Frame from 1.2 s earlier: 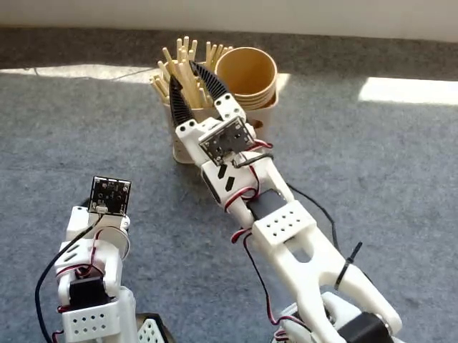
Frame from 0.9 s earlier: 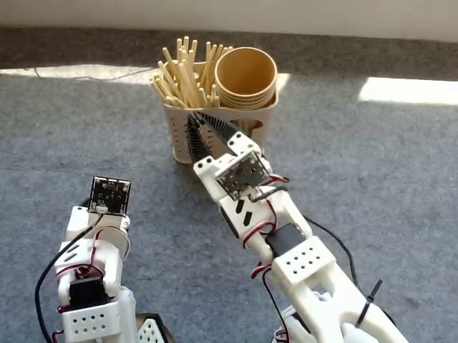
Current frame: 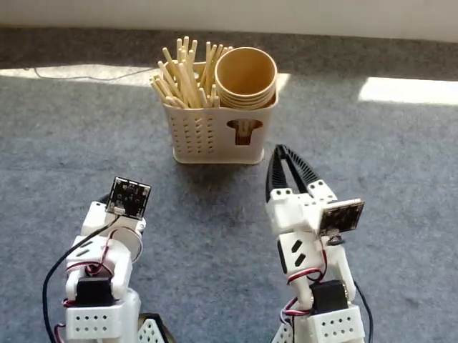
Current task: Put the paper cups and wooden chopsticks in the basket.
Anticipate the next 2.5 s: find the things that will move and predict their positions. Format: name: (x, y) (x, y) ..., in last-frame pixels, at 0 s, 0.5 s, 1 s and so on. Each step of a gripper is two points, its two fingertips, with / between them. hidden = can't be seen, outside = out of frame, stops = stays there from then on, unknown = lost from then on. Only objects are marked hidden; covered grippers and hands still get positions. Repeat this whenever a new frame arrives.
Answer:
left gripper: (119, 191)/(123, 192) (134, 209)/(138, 209) (138, 230)/(142, 230) (140, 252)/(145, 252) (141, 257)/(145, 257) (141, 257)/(145, 257)
right gripper: (278, 146)/(282, 145) (298, 186)/(302, 186) (293, 237)/(296, 237) (293, 246)/(296, 246) stops

